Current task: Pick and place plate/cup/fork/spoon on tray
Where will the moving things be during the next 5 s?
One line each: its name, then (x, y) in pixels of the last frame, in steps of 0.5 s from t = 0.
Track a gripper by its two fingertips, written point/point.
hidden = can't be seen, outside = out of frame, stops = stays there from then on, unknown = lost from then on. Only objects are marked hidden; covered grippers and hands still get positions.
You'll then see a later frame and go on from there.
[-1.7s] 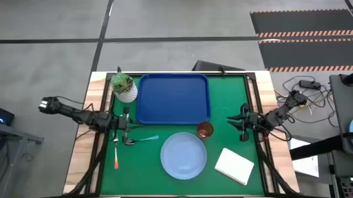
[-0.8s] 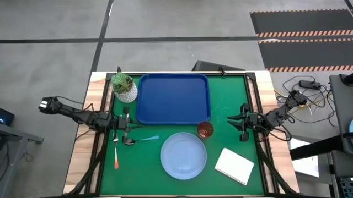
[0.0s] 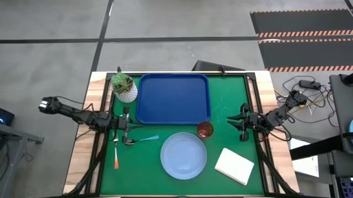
left gripper: (143, 124)/(143, 127) (142, 121)/(142, 123) (140, 118)/(140, 120) (148, 117)/(148, 120) (158, 117)/(158, 120) (178, 122)/(178, 125) (200, 127)/(200, 130) (203, 130)/(202, 137) (202, 129)/(202, 140) (202, 132)/(202, 138) (202, 131)/(202, 135)
right gripper: (227, 118)/(227, 122) (227, 117)/(227, 122) (227, 117)/(227, 122) (233, 113)/(233, 117) (241, 107)/(241, 112) (247, 100)/(246, 104) (252, 92)/(250, 96) stops

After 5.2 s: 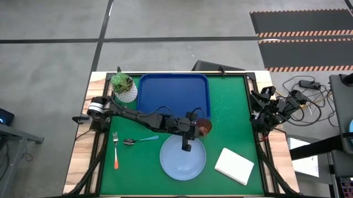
red translucent cup: (204, 127) (185, 101) (158, 76) (154, 75) (151, 77) (149, 80) stops
left gripper: (202, 130)/(202, 134) (185, 103)/(186, 107) (158, 79)/(160, 81) (154, 77)/(156, 80) (151, 79)/(153, 81) (150, 81)/(152, 84) (148, 81)/(154, 85) (146, 78)/(154, 84) (148, 83)/(155, 88) (158, 102)/(160, 106) (162, 125)/(162, 129)
right gripper: (251, 90)/(249, 94) (250, 90)/(249, 94) (250, 90)/(249, 94) (250, 90)/(249, 94) (250, 90)/(249, 94) (250, 90)/(249, 94) (250, 90)/(249, 94) (250, 90)/(249, 94) (249, 92)/(248, 96) (245, 97)/(244, 102) (232, 112)/(233, 116)

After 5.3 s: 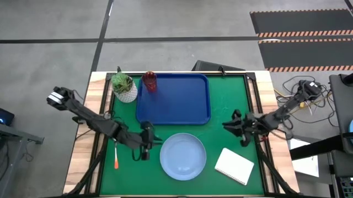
light blue plate: (183, 156) (183, 156) (183, 156) (183, 156) (183, 156) (183, 156) (183, 156) (182, 158) (179, 149) (176, 120) (175, 98)
left gripper: (163, 140)/(162, 144) (164, 143)/(163, 147) (164, 143)/(163, 147) (164, 143)/(163, 146) (164, 140)/(164, 144) (159, 126)/(159, 130) (152, 113)/(153, 117) stops
right gripper: (222, 124)/(223, 128) (207, 131)/(207, 136) (203, 133)/(204, 137) (199, 134)/(200, 138) (196, 136)/(198, 140) (193, 137)/(197, 143) (191, 140)/(195, 144) (191, 141)/(193, 144) (189, 130)/(191, 133) (188, 103)/(190, 105) (189, 85)/(190, 87)

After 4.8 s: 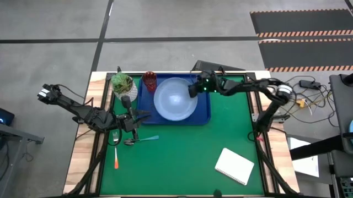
left gripper: (151, 112)/(152, 115) (152, 112)/(153, 116) (152, 112)/(153, 116) (153, 114)/(154, 118) (156, 116)/(157, 119) (157, 116)/(158, 120) (154, 119)/(154, 123) (148, 124)/(148, 128) (138, 132)/(135, 135) (129, 140)/(123, 141) (120, 147)/(113, 147)
right gripper: (189, 86)/(191, 88) (188, 84)/(190, 86) (187, 83)/(190, 87) (184, 92)/(186, 97) (191, 112)/(191, 118) (196, 116)/(197, 123) (202, 111)/(202, 117) (207, 107)/(208, 112) stops

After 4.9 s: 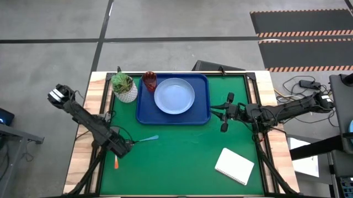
fork with orange handle: (116, 150) (115, 151) (114, 151) (113, 153) hidden (145, 111) (145, 109) (147, 106) stops
left gripper: (121, 147)/(113, 147) (119, 147)/(113, 147) (117, 148)/(114, 148) (115, 149)/(112, 149) (123, 143)/(121, 143) (140, 119)/(138, 119) (147, 104)/(145, 104) (148, 102)/(146, 102) (148, 103)/(146, 103) (151, 103)/(145, 102) (150, 117)/(146, 119)
right gripper: (210, 107)/(210, 111) (210, 107)/(210, 111) (210, 107)/(210, 111) (210, 107)/(210, 111) (210, 107)/(210, 111) (210, 107)/(210, 111) (214, 106)/(214, 111) stops

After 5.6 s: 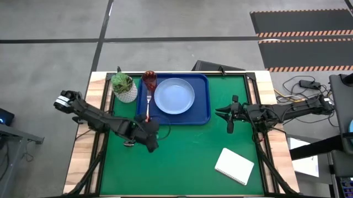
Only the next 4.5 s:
left gripper: (149, 133)/(148, 139) (148, 136)/(148, 142) (146, 136)/(146, 142) (144, 128)/(144, 134) (141, 120)/(142, 127) (138, 114)/(138, 120) (138, 108)/(136, 114) stops
right gripper: (215, 109)/(215, 113) (207, 115)/(207, 118) (196, 119)/(196, 123) (181, 124)/(181, 128) (166, 129)/(166, 133) (152, 134)/(152, 139) (141, 140)/(142, 144) (137, 139)/(138, 145) (138, 139)/(140, 144) (141, 141)/(141, 144)

